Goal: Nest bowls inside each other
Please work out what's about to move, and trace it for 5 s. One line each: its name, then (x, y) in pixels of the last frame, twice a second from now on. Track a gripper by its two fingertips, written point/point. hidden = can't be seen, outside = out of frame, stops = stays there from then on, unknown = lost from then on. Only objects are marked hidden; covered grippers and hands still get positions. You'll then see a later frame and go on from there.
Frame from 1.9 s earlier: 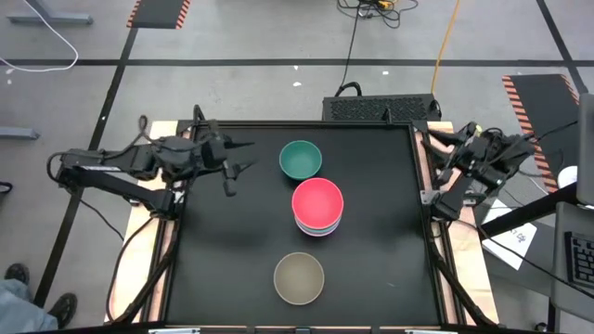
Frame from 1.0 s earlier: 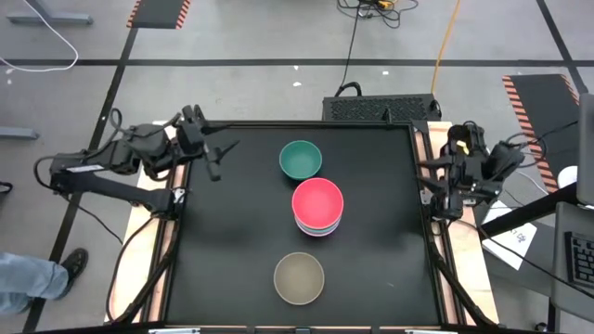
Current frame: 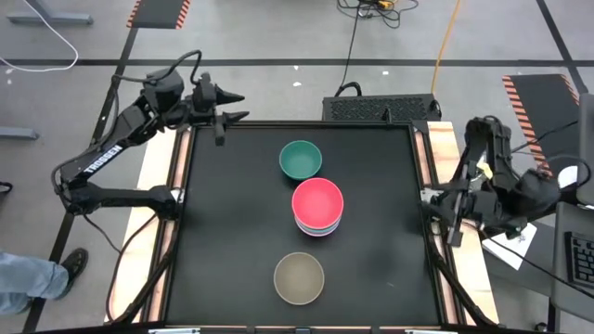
left gripper: (245, 97)/(250, 112) (247, 106)/(251, 121) (249, 114)/(251, 129) (250, 120)/(251, 136) (251, 127)/(251, 143) (253, 134)/(252, 150) (255, 141)/(252, 158) (255, 142)/(253, 160) (261, 113)/(263, 129) (265, 109)/(271, 120) (274, 127)/(279, 138)
right gripper: (424, 187)/(420, 203) (426, 154)/(420, 169) (426, 130)/(419, 144) (418, 146)/(411, 159) (409, 161)/(404, 173) (408, 154)/(402, 169) (407, 148)/(401, 165) (419, 158)/(414, 177) (425, 168)/(420, 187) (423, 170)/(417, 187) (421, 166)/(415, 183)

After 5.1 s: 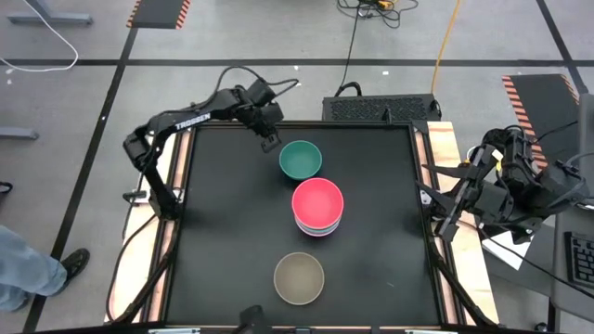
green bowl: (301, 161) (301, 161) (301, 161) (303, 162) (307, 163) (309, 164) (309, 164) (309, 164) (310, 164) (316, 165) (317, 165)
left gripper: (276, 131)/(281, 141) (279, 141)/(285, 150) (282, 146)/(285, 156) (284, 146)/(286, 157) (284, 144)/(287, 155) (287, 142)/(291, 153) (291, 145)/(295, 154) (292, 152)/(294, 161) (294, 155)/(294, 164) (297, 156)/(296, 161) (299, 153)/(297, 161)

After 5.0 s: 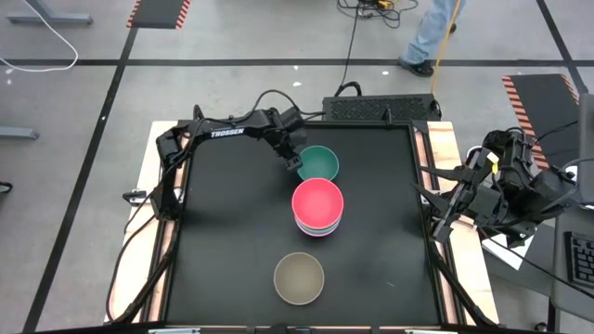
left gripper: (299, 153)/(297, 161) (299, 152)/(297, 161) (294, 141)/(296, 150) (289, 130)/(294, 140) (268, 99)/(273, 115) (270, 98)/(272, 116) (257, 110)/(253, 129) (244, 109)/(241, 127) (243, 104)/(239, 119) (241, 98)/(237, 114) (239, 94)/(236, 109)
right gripper: (418, 167)/(412, 184) (418, 167)/(412, 184) (419, 158)/(412, 174) (420, 149)/(411, 165) (430, 129)/(422, 144) (440, 115)/(430, 132) (443, 125)/(432, 144) (430, 121)/(421, 138) (386, 102)/(380, 117) (355, 112)/(352, 124) (346, 122)/(346, 135)

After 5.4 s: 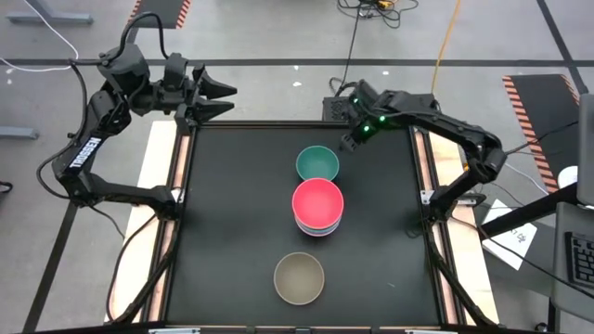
green bowl: (317, 165) (317, 165) (317, 165) (317, 165) (317, 165) (322, 167) (335, 151) (336, 158) (333, 182) (328, 192) (324, 199)
left gripper: (238, 91)/(235, 106) (233, 89)/(230, 104) (229, 87)/(225, 102) (226, 85)/(221, 101) (226, 87)/(221, 102) (226, 87)/(221, 103) (226, 87)/(221, 103) (226, 91)/(220, 107) (227, 98)/(219, 116) (228, 108)/(218, 127) (227, 112)/(217, 131)
right gripper: (340, 131)/(341, 145) (334, 135)/(337, 147) (331, 141)/(336, 150) (328, 148)/(337, 153) (327, 152)/(336, 155) (331, 155)/(336, 155) (343, 136)/(347, 135) (345, 140)/(349, 138) (342, 163)/(346, 161) (337, 173)/(341, 171) (332, 180)/(336, 178)

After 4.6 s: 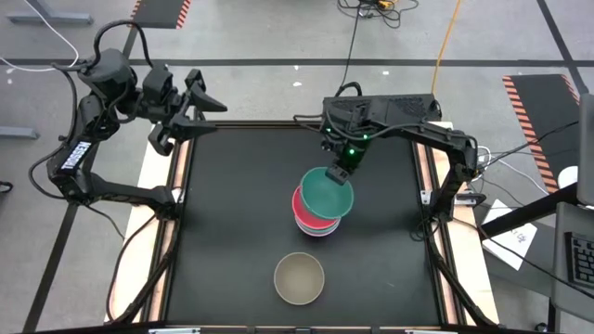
green bowl: (327, 193) (324, 200) (318, 201) stops
left gripper: (228, 109)/(218, 128) (227, 113)/(216, 131) (226, 115)/(216, 133) (235, 124)/(226, 142) (251, 138)/(244, 155) (262, 157)/(257, 172) (243, 203)/(233, 217) (253, 228)/(244, 242) (264, 242)/(257, 258) (272, 248)/(266, 264) (279, 254)/(270, 267)
right gripper: (336, 173)/(340, 172) (332, 180)/(335, 179) (325, 183)/(331, 179) (325, 173)/(331, 173) (332, 149)/(333, 159) (338, 134)/(337, 152) (349, 178)/(348, 195) (349, 198)/(352, 215) (342, 199)/(345, 217) (359, 181)/(357, 200) (363, 177)/(361, 195)

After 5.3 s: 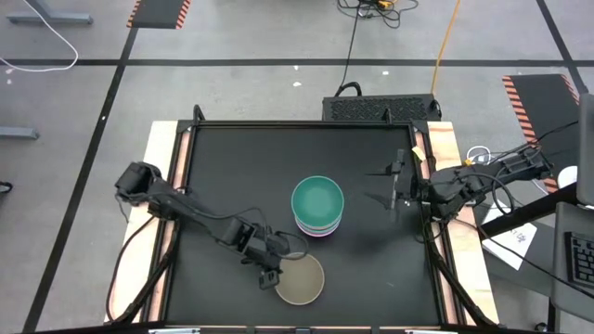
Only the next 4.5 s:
beige bowl: (299, 278) (299, 278) (299, 278) (294, 275) (290, 284) (287, 260) (291, 221) (306, 201) (311, 199) (309, 196)
left gripper: (283, 257)/(273, 268) (286, 256)/(276, 268) (287, 263)/(273, 270) (284, 263)/(276, 266) (282, 265)/(277, 267) (286, 236)/(282, 238) (296, 195)/(292, 198) (312, 178)/(308, 180) stops
right gripper: (365, 174)/(363, 193) (366, 173)/(364, 192) (371, 169)/(370, 189) (379, 191)/(383, 211) (380, 197)/(386, 217) stops

